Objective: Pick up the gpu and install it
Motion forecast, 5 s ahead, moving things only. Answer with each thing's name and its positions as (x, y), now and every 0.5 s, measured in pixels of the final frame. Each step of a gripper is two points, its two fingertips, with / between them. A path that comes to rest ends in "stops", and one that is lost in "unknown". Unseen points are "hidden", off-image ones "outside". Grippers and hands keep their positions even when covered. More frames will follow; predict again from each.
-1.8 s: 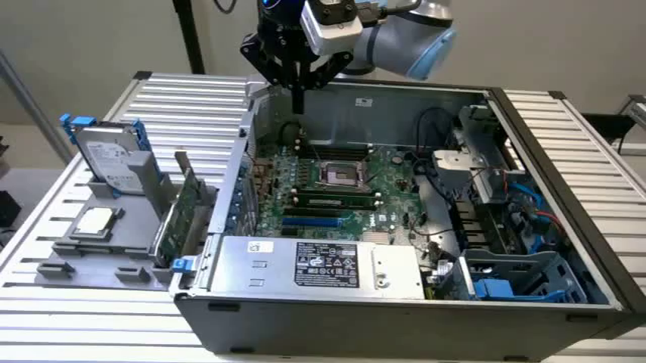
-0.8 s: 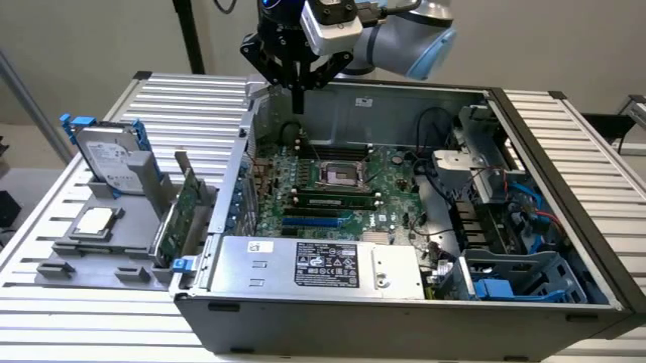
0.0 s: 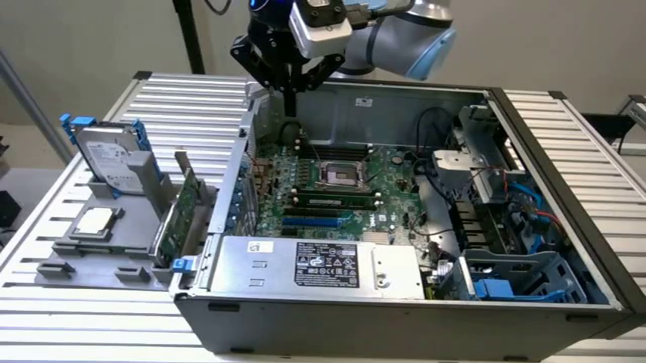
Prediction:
gripper: (293, 112)/(292, 112) (279, 116)/(279, 116) (266, 120)/(265, 120) (252, 123)/(252, 123) (238, 127)/(238, 127) (224, 130)/(223, 130) (207, 133)/(207, 133) (188, 136)/(188, 136) (170, 139)/(169, 139) (152, 143)/(152, 143) (147, 144)/(146, 144)

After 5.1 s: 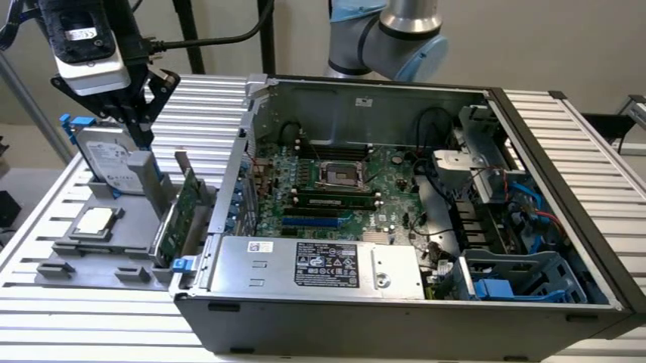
gripper: (147, 144)/(146, 144) (147, 144)/(146, 144) (147, 144)/(146, 144) (152, 144)/(141, 144) (159, 144)/(133, 143) (162, 148)/(131, 146) (163, 153)/(133, 152) (164, 159)/(134, 157) (165, 165)/(135, 163) (167, 171)/(137, 169) (168, 176)/(140, 175)

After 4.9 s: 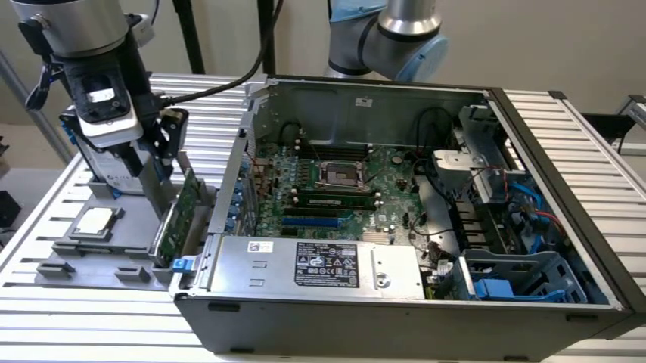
gripper: (168, 175)/(139, 174) (170, 181)/(141, 179) (172, 187)/(144, 185) (174, 192)/(146, 191) (176, 198)/(149, 196) (178, 202)/(151, 201) (180, 206)/(153, 205) (181, 210)/(155, 209) (183, 212)/(158, 210) (186, 214)/(161, 212) (188, 216)/(163, 215)

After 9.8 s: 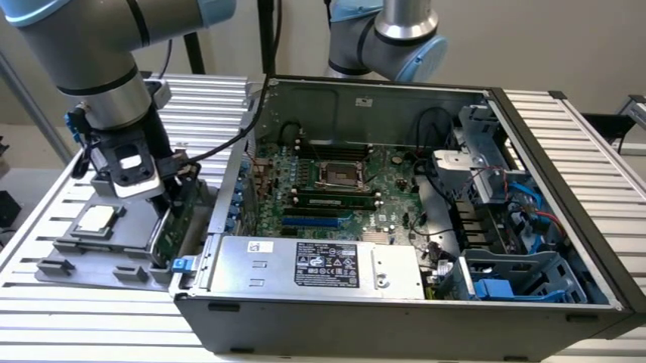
green graphics card: (175, 216) (175, 215) (175, 215) (174, 213) (173, 210) (169, 200) (166, 190) (164, 179) (165, 168) (169, 157) (178, 147)
gripper: (179, 214)/(168, 214) (178, 214)/(167, 214) (178, 214)/(167, 214) (178, 213)/(167, 213) (176, 209)/(165, 208) (173, 199)/(161, 199) (171, 189)/(158, 188) (170, 177)/(157, 177) (170, 165)/(157, 165) (175, 152)/(161, 152) (184, 138)/(169, 138)

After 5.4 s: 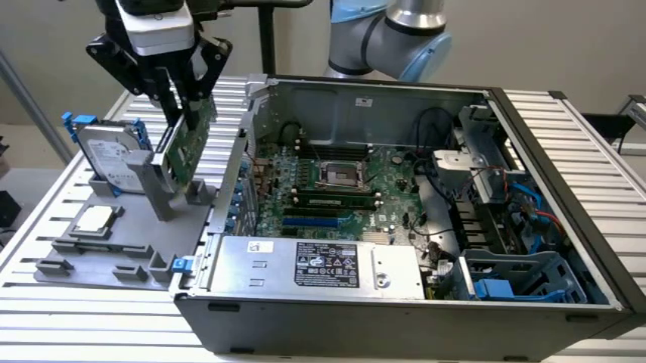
green graphics card: (185, 138) (198, 129) (216, 127) (235, 126) (256, 129) (277, 132) (297, 136) (317, 139) (330, 143) (344, 147) (357, 151)
gripper: (193, 126)/(178, 126) (207, 114)/(192, 114) (225, 111)/(209, 110) (245, 111)/(230, 110) (265, 113)/(250, 112) (286, 118)/(271, 117) (306, 122)/(291, 121) (326, 127)/(311, 126) (344, 130)/(329, 129) (354, 134)/(340, 133) (363, 137)/(349, 136)

